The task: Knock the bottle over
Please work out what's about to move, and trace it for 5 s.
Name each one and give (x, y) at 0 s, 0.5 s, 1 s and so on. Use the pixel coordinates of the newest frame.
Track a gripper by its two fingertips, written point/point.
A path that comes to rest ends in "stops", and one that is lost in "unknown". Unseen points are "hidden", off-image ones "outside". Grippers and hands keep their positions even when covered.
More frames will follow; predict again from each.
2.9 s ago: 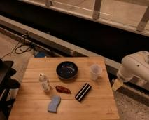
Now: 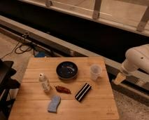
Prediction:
robot's right gripper: (117, 82)/(124, 68) (116, 78)/(121, 70) (103, 74)/(103, 73) (86, 77)/(87, 76) (81, 72)/(82, 70) (80, 68)/(81, 65) (77, 67)/(78, 65) (61, 73)/(61, 70) (53, 72)/(54, 69) (52, 72)/(53, 69) (50, 70)/(51, 68)

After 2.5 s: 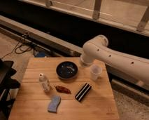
clear plastic bottle with white cap: (45, 83) (45, 83) (45, 83) (45, 83) (45, 83) (45, 83) (45, 83) (44, 83) (42, 83) (38, 82) (36, 76)
robot's right gripper: (80, 68)/(81, 65) (77, 67)/(78, 65) (61, 73)/(61, 70) (53, 72)/(54, 69) (52, 72)/(53, 69) (50, 70)/(51, 68) (51, 72)/(52, 70) (50, 81)/(51, 78) (46, 87)/(46, 85) (42, 85)/(42, 83) (35, 81)/(35, 78)

